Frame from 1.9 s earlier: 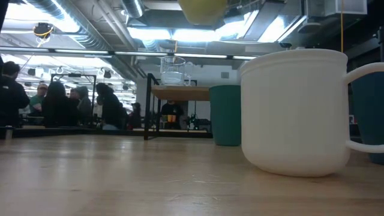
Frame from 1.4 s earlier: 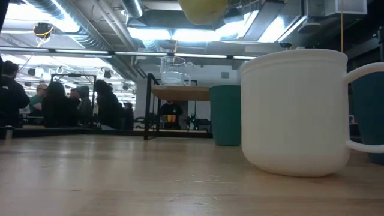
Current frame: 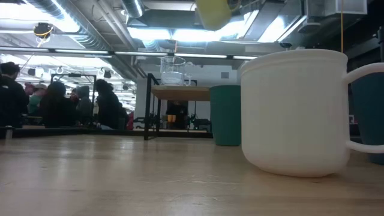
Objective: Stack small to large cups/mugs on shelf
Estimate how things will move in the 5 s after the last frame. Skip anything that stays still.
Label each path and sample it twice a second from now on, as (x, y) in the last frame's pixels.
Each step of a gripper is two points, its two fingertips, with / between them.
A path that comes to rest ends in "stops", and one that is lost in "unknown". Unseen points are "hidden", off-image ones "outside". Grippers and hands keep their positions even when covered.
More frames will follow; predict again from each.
yellow mug: (215, 10) (223, 53) (209, 74) (209, 75) stops
robot's right gripper: outside (236, 47)/(238, 48) (222, 70)/(223, 71) (223, 71)/(224, 72) (221, 77)/(222, 78) (223, 78)/(224, 79) (222, 74)/(225, 78) (225, 62)/(228, 67) (250, 2)/(242, 19) outside/(263, 10) outside

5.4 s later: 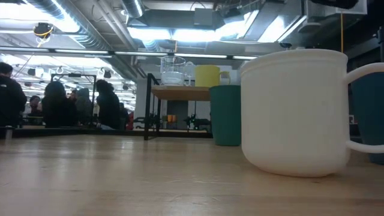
white mug: (302, 112) (302, 112) (302, 112) (302, 112) (302, 112) (302, 112) (301, 112) (292, 90) (251, 11) (209, 9) (224, 43)
robot's left gripper: outside outside (164, 5)/outside (142, 8)/outside (142, 12)/(132, 4) (140, 10)/(130, 2) (141, 9)/(130, 1) (141, 9)/(131, 1) (122, 2)/outside outside (126, 8)/outside
robot's right gripper: outside outside outside/(378, 69) (362, 77)/(363, 104) (354, 36)/(357, 66) (363, 75)/(366, 93) (376, 79)/(375, 88) (369, 62)/(366, 68) outside outside (248, 41)/(248, 43)

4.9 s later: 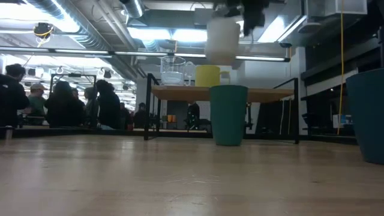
white mug: (225, 41) (221, 50) (218, 59) (214, 66) (212, 68) stops
robot's left gripper: (123, 6)/outside (136, 17)/(126, 10) (139, 21)/(131, 14) (139, 21)/(131, 14) (139, 21)/(131, 14) (139, 20)/(130, 13) (139, 20)/(130, 13) (138, 19)/(129, 12) (129, 12)/(118, 3) (120, 13)/(109, 4) (123, 10)/(112, 1)
robot's right gripper: (245, 32)/(246, 34) (247, 52)/(247, 54) (235, 58)/(235, 60) (232, 60)/(232, 62) (228, 60)/(228, 62) (225, 59)/(226, 61) (233, 56)/(234, 60) (239, 28)/(242, 33) outside/(270, 8) (347, 22)/(346, 31) (371, 53)/(367, 62)

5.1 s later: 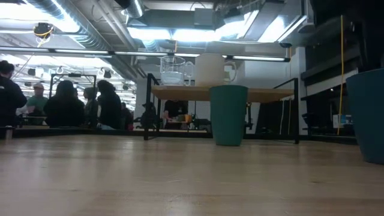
dark blue cup: (378, 115) (351, 82) (325, 50) (298, 17) (273, 25) (261, 47) (260, 62) (256, 66) (254, 69) stops
robot's left gripper: (123, 10)/(112, 1) (129, 13)/(119, 6) (130, 14)/(120, 7) (130, 14)/(120, 7) (130, 14)/(120, 7) (130, 14)/(120, 7) (130, 14)/(120, 7) (130, 14)/(120, 7) (131, 13)/(121, 6) stops
robot's right gripper: (374, 62)/(370, 70) outside/(380, 94) (376, 104)/(375, 106) (299, 18)/(299, 18) (273, 9)/(274, 9) (263, 47)/(263, 47) (264, 56)/(265, 56) (258, 64)/(258, 64) (257, 64)/(258, 65) (255, 58)/(259, 59) (258, 10)/(260, 19)

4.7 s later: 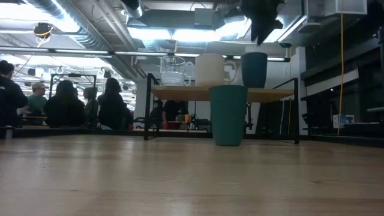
green cup: (228, 115) (228, 115) (228, 115) (228, 115) (228, 115) (228, 115) (230, 63) (232, 10) (245, 0) (249, 32) (248, 64)
robot's left gripper: (133, 12)/(123, 4) (132, 12)/(123, 4) (128, 9)/(119, 0) (126, 7)/outside (127, 7)/outside (128, 6)/outside (127, 6)/outside (127, 6)/outside (127, 6)/outside (131, 8)/outside (131, 8)/(122, 0)
robot's right gripper: (253, 43)/(258, 46) (257, 1)/(259, 11) (233, 30)/(233, 40) (230, 66)/(228, 72) (229, 81)/(226, 84) (232, 96)/(230, 96) (235, 94)/(235, 94) outside outside (248, 19)/(248, 19) (241, 56)/(241, 56)

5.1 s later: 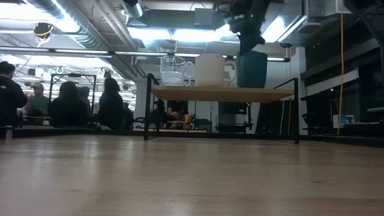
robot's left gripper: (131, 8)/(122, 0) (131, 8)/(122, 0) (131, 8)/(122, 0) (131, 8)/(122, 0) (131, 8)/(122, 0) (131, 8)/(122, 0) (133, 10)/(124, 3) outside outside outside (88, 10)/(79, 1)
robot's right gripper: (241, 58)/(241, 58) (240, 65)/(240, 65) (240, 65)/(240, 65) (240, 64)/(241, 65) (239, 64)/(242, 65) (237, 54)/(243, 57) (250, 23)/(256, 28) outside/(298, 2) (303, 2)/(298, 18) (298, 38)/(291, 52) (298, 38)/(291, 50)

